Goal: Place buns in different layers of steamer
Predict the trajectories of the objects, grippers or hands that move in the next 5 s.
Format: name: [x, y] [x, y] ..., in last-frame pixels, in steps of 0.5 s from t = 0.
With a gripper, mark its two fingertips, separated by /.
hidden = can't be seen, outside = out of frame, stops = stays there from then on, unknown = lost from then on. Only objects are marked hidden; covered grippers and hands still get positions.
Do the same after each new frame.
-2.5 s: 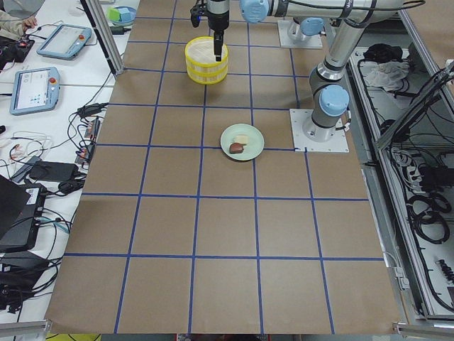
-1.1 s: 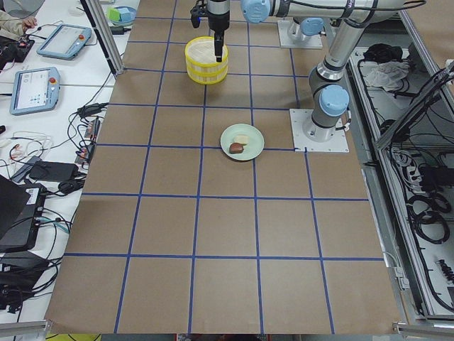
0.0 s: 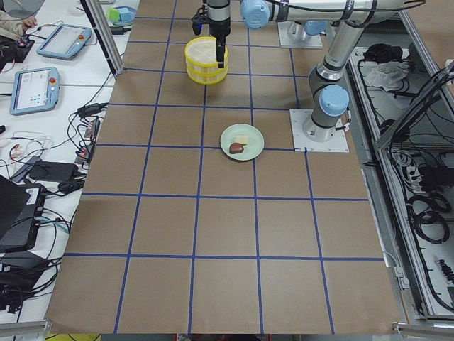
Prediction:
yellow steamer layer: [206, 55] [206, 55] [206, 55] [206, 55] [206, 54] [206, 44] [207, 33] [207, 29] [208, 25] stops
white bun: [241, 139] [241, 139] [241, 139] [241, 139] [241, 139] [241, 139] [240, 138] [234, 130] [227, 121] [216, 101] [207, 79]
robot's left gripper: [222, 68]/[222, 55] [222, 83]/[223, 69] [228, 111]/[227, 96] [233, 127]/[232, 113] [237, 137]/[236, 123] [243, 141]/[240, 128] [244, 141]/[242, 130] [244, 137]/[243, 135] [234, 126]/[233, 125] [218, 99]/[218, 98] [207, 74]/[207, 74]
robot's right gripper: [206, 11]/[207, 1] [205, 37]/[205, 27] [207, 45]/[207, 36] [207, 44]/[207, 40] [207, 41]/[207, 40] [206, 34]/[206, 34] [204, 18]/[204, 17] [204, 11]/[204, 11] stops

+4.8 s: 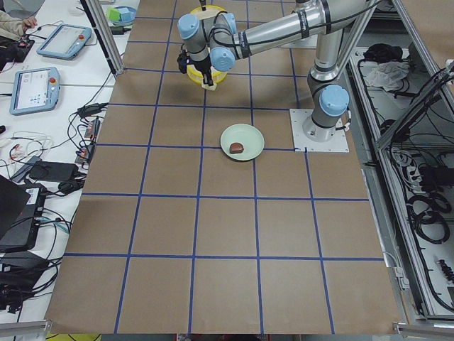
yellow steamer layer: [209, 23] [209, 24] [209, 24] [209, 25] [209, 25] [208, 29] [206, 39] [204, 50] [205, 54] stops
white bun: [209, 86] [205, 72] [203, 67] [202, 68] [201, 69] hidden hidden hidden hidden hidden hidden
robot's left gripper: [212, 86]/[212, 85] [205, 66]/[205, 65] [209, 57]/[209, 56] [207, 57]/[207, 55] [203, 62]/[204, 48] [200, 77]/[201, 62] [206, 95]/[204, 80] [218, 120]/[215, 104] [233, 138]/[229, 122] [235, 149]/[231, 133] [237, 152]/[232, 137]
robot's right gripper: [205, 11]/[204, 10] [205, 12]/[205, 11] [205, 12]/[205, 11] [205, 12]/[205, 11] [205, 12]/[205, 11] [204, 18]/[204, 17] [206, 29]/[206, 28] [206, 38]/[207, 37] [207, 41]/[208, 40] stops

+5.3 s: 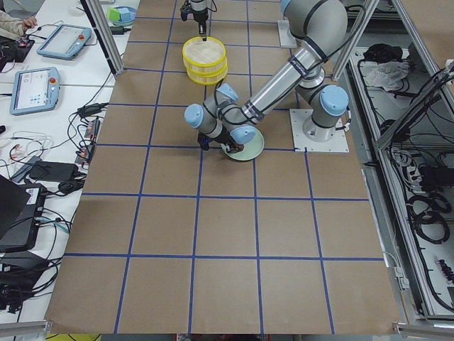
brown bun: [236, 148] [234, 140] [230, 129] [224, 111] [219, 93] [214, 71] [209, 50] [208, 48] [209, 56] [211, 60] [211, 60]
robot's left gripper: [239, 151]/[236, 140] [239, 144]/[238, 141] [231, 128]/[230, 125] [226, 111]/[226, 110] [221, 93]/[220, 92] [214, 67]/[213, 65] [208, 45]/[207, 44] [208, 44]/[207, 41] [207, 47]/[204, 34] [204, 52]/[200, 36] [202, 61]/[201, 47]
robot's right gripper: [205, 41]/[205, 40] [206, 42]/[206, 41] [206, 41]/[206, 40] [207, 42]/[207, 41] [207, 43]/[207, 37] [209, 25]/[209, 14] outside outside outside outside outside

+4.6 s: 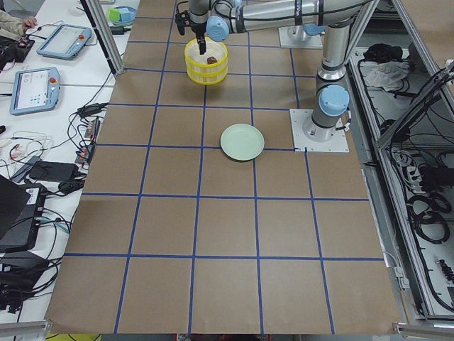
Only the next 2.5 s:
robot's left gripper: [202, 55]/[199, 39] [203, 61]/[203, 47] [212, 60]/[213, 46] [217, 56]/[217, 43] stops

